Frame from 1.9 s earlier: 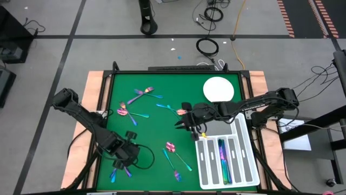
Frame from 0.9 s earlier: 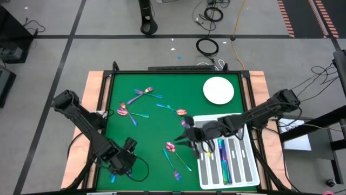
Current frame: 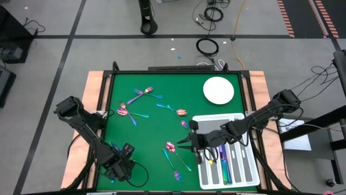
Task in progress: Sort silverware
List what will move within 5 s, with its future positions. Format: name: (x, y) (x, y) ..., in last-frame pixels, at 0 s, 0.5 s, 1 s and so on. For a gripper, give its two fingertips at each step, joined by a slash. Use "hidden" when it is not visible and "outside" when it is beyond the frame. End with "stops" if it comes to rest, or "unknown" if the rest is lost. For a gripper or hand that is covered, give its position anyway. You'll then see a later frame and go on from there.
iridescent knife: (121, 159) (121, 159) (121, 159) (123, 159) (125, 158) (129, 157) (141, 150) (148, 137) (154, 128) (154, 126) (155, 125)
robot's left gripper: (128, 158)/(122, 167) (125, 158)/(119, 166) (125, 159)/(121, 166) (125, 159)/(121, 165) (124, 161)/(122, 163) (127, 159)/(126, 160) (146, 152)/(145, 153) (153, 136)/(153, 137) (158, 129)/(158, 129) (160, 127)/(159, 127) (161, 126)/(161, 127)
robot's right gripper: (177, 146)/(177, 143) (177, 142)/(177, 139) (176, 140)/(176, 138) (176, 140)/(176, 138) (176, 140)/(176, 138) (176, 140)/(175, 138) (176, 140)/(175, 137) (171, 140)/(171, 138) (166, 135)/(167, 132) (164, 132)/(166, 128) (159, 137)/(160, 132)

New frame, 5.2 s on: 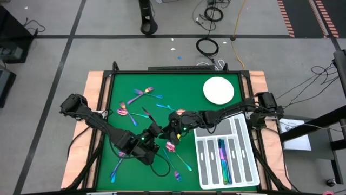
iridescent knife: (155, 124) (155, 127) (163, 121) (171, 115) (188, 123) (208, 141) (216, 153) (218, 156) (221, 159) stops
robot's left gripper: (161, 127)/(161, 127) (161, 130)/(161, 131) (161, 128)/(159, 131) (148, 127)/(147, 132) (137, 132)/(139, 138) (135, 126)/(139, 132) (137, 121)/(141, 126) (138, 120)/(142, 125) (139, 117)/(143, 122) stops
robot's right gripper: (159, 136)/(160, 132) (161, 134)/(161, 134) (161, 132)/(161, 132) (170, 118)/(170, 118) (201, 129)/(201, 129) (212, 149)/(212, 149) (218, 160)/(218, 160) (231, 160)/(231, 160) (231, 165)/(231, 165) (228, 165)/(229, 165) (227, 168)/(231, 167)

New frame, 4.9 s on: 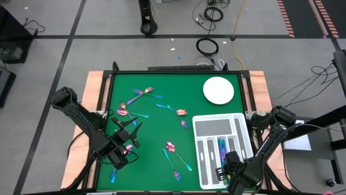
robot's left gripper: (139, 117)/(143, 122) (140, 118)/(145, 122) (166, 152)/(165, 159) (159, 137)/(160, 143) (145, 127)/(145, 133) (146, 132)/(146, 139) (146, 133)/(146, 139) (146, 133)/(146, 139) stops
robot's right gripper: (227, 169)/(231, 167) (221, 157)/(225, 156) (198, 150)/(201, 145) (171, 146)/(172, 141) (164, 150)/(165, 146) (171, 149)/(173, 145) (173, 152)/(175, 148) (175, 154)/(177, 151) (177, 154)/(177, 153) (168, 156)/(168, 156) (193, 142)/(193, 142)

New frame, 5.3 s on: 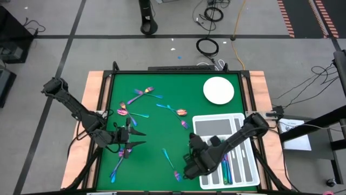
robot's left gripper: (146, 136)/(146, 142) (147, 136)/(146, 142) (147, 135)/(146, 142) (147, 135)/(146, 141) (147, 135)/(146, 141) (147, 135)/(146, 141) (147, 135)/(146, 141) (146, 132)/(147, 138) (146, 133)/(146, 139) (146, 133)/(146, 139) (148, 127)/(148, 133)
robot's right gripper: (200, 145)/(200, 145) (218, 148)/(218, 148) (214, 150)/(214, 150) (213, 152)/(213, 152) (212, 152)/(214, 152) (211, 153)/(214, 152) (203, 151)/(206, 150) (191, 143)/(193, 140) (169, 125)/(170, 122) (167, 109)/(168, 106) (169, 106)/(169, 103)

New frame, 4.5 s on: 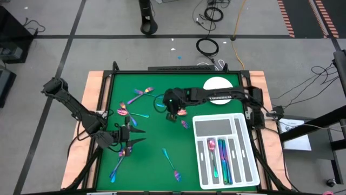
iridescent spoon with blue handle: (172, 109) (172, 109) (172, 109) (172, 109) (174, 108) (176, 106) (182, 107) (192, 120) (199, 134) (206, 146) (210, 153)
robot's left gripper: (146, 133)/(146, 139) (148, 127)/(148, 133) (149, 127)/(149, 133) (149, 127)/(149, 133) (149, 127)/(149, 133) (149, 127)/(149, 133) (149, 127)/(149, 133) (149, 127)/(149, 133) (149, 127)/(149, 133) (149, 126)/(150, 131) (153, 126)/(154, 131)
robot's right gripper: (167, 109)/(168, 106) (169, 106)/(169, 103) (170, 109)/(171, 107) (171, 110)/(172, 108) (172, 109)/(172, 109) (169, 105)/(169, 105) (180, 107)/(180, 107) (193, 121)/(193, 121) (198, 132)/(198, 132) (206, 146)/(206, 146) (213, 155)/(213, 155)

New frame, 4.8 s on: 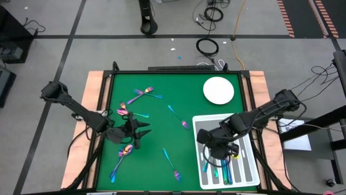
iridescent spoon with blue handle: (210, 152) (211, 155) (213, 157) (215, 160) (215, 160) (215, 160) (214, 159) stops
robot's left gripper: (150, 125)/(151, 130) (155, 129)/(156, 134) stops
robot's right gripper: (211, 152)/(211, 152) (216, 158)/(216, 158) (215, 159)/(215, 159) (215, 160)/(215, 160) (214, 160)/(214, 160) (214, 160)/(213, 160) (213, 159)/(212, 159) (213, 159)/(212, 158) (211, 159)/(211, 159) (211, 159)/(210, 159) (214, 161)/(211, 161)

